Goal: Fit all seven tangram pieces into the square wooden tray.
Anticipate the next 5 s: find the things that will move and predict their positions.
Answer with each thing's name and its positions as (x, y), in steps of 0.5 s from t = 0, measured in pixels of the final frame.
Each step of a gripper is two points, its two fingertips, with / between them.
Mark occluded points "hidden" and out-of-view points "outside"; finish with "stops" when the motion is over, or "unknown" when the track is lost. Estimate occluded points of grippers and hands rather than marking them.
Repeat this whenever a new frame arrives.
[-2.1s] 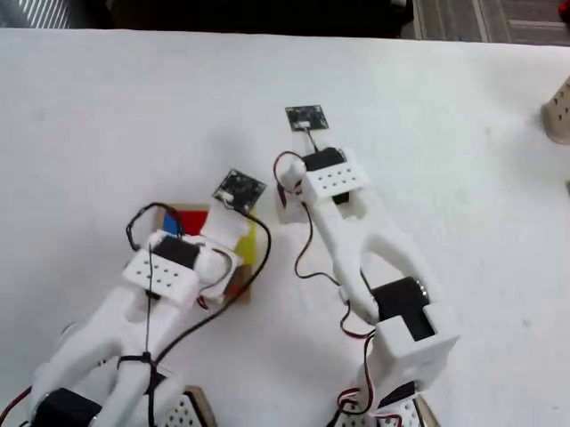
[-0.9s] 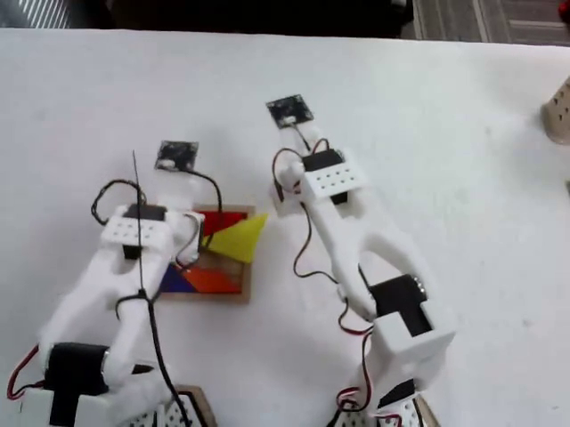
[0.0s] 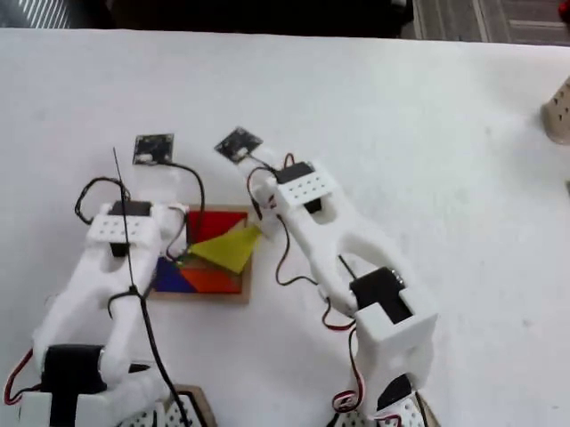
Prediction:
yellow triangle tangram piece: (230, 248) (230, 248) (230, 248) (233, 250) (236, 253) (237, 255) (236, 255) (236, 255) (236, 255) (232, 258) (228, 262)
left gripper: (171, 235)/(180, 235) (150, 232)/(159, 230) (191, 238)/(199, 240) (195, 243)/(204, 245) (198, 243)/(207, 245) (194, 234)/(203, 235) (186, 226)/(195, 226) (126, 206)/(134, 203) (97, 213)/(105, 209) stops
right gripper: (266, 228)/(273, 222) (265, 227)/(273, 221) (264, 220)/(271, 214) (259, 226)/(266, 221) (256, 231)/(263, 226) (256, 239)/(263, 233) (251, 251)/(258, 245) (270, 254)/(277, 247) (258, 238)/(267, 236) (252, 260)/(261, 256) (247, 281)/(255, 277)

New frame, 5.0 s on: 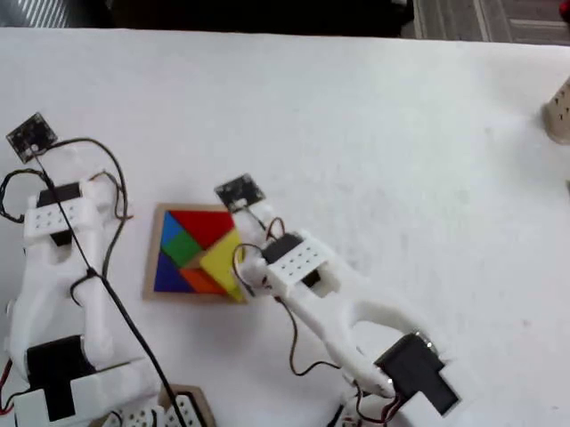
yellow triangle tangram piece: (228, 262) (228, 262) (228, 262) (228, 262) (229, 259) (232, 244) (233, 240) stops
left gripper: (97, 213)/(105, 209) (134, 230)/(143, 228) (198, 260)/(207, 263) (218, 267)/(226, 272) (219, 265)/(227, 270) (210, 256)/(219, 260) (174, 239)/(183, 239) (119, 226)/(127, 222) (81, 222)/(88, 215) (82, 211)/(89, 205) (82, 211)/(89, 205)
right gripper: (247, 281)/(255, 277) (290, 242)/(299, 239) (315, 208)/(324, 207) (330, 197)/(339, 197) (339, 194)/(347, 195) (340, 193)/(349, 194) (315, 210)/(324, 209) (267, 242)/(275, 238) (222, 275)/(229, 270) (220, 270)/(227, 264) (226, 261)/(233, 255)

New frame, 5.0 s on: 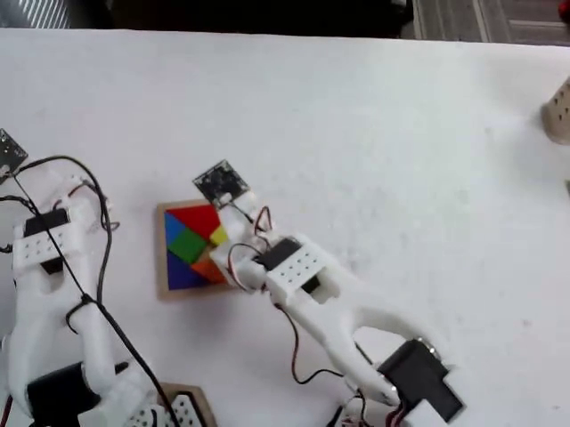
yellow triangle tangram piece: (236, 238) (236, 238) (237, 239) (246, 242) (246, 243) (244, 243) (241, 243) (237, 242) (234, 242) (231, 243) (228, 243)
left gripper: (82, 211)/(89, 205) (82, 211)/(89, 205) (82, 211)/(89, 205) (82, 211)/(89, 205) (82, 211)/(89, 205) (85, 210)/(92, 204) (90, 209)/(97, 204) (94, 208)/(102, 203) (107, 209)/(116, 204) (121, 210)/(129, 206) (134, 211)/(142, 207)
right gripper: (226, 261)/(233, 255) (225, 262)/(232, 257) (216, 266)/(224, 261) (214, 279)/(221, 273) (237, 268)/(244, 262) (249, 261)/(256, 255) (252, 257)/(260, 251) (256, 252)/(264, 246) (253, 248)/(261, 243) (250, 245)/(258, 239) (247, 241)/(255, 235)

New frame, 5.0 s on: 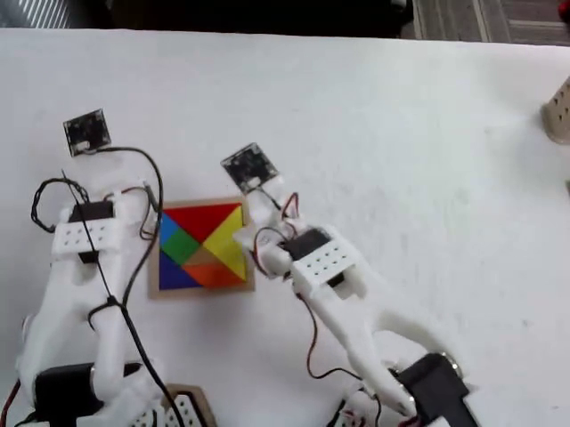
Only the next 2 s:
left gripper: (134, 211)/(142, 207) (142, 226)/(151, 224) (153, 253)/(163, 253) (156, 280)/(166, 282) (156, 294)/(166, 297)
right gripper: (247, 241)/(255, 235) (313, 222)/(323, 219) (366, 251)/(377, 249) (356, 298)/(365, 294) (357, 306)/(367, 302)

